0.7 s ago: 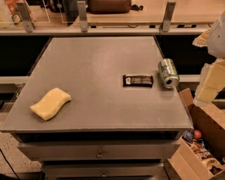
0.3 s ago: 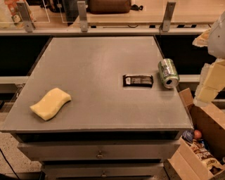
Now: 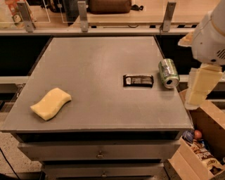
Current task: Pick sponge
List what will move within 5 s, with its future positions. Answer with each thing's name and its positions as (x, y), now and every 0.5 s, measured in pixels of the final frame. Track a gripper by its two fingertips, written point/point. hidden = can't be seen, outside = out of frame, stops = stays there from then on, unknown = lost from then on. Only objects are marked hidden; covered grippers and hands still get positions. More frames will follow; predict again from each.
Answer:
yellow sponge: (50, 104) (50, 104) (50, 104) (50, 104) (50, 104) (50, 104) (50, 104) (50, 104) (49, 104) (46, 103) (44, 96)
robot gripper with yellow fingers: (190, 107)/(179, 44) (159, 115)/(133, 49) (142, 113)/(108, 51) (133, 108)/(95, 50) (117, 104)/(77, 60) (100, 102)/(59, 71) (88, 105)/(48, 79) (76, 108)/(39, 85) (61, 109)/(37, 94) (51, 108)/(35, 98) (50, 101)/(34, 91)

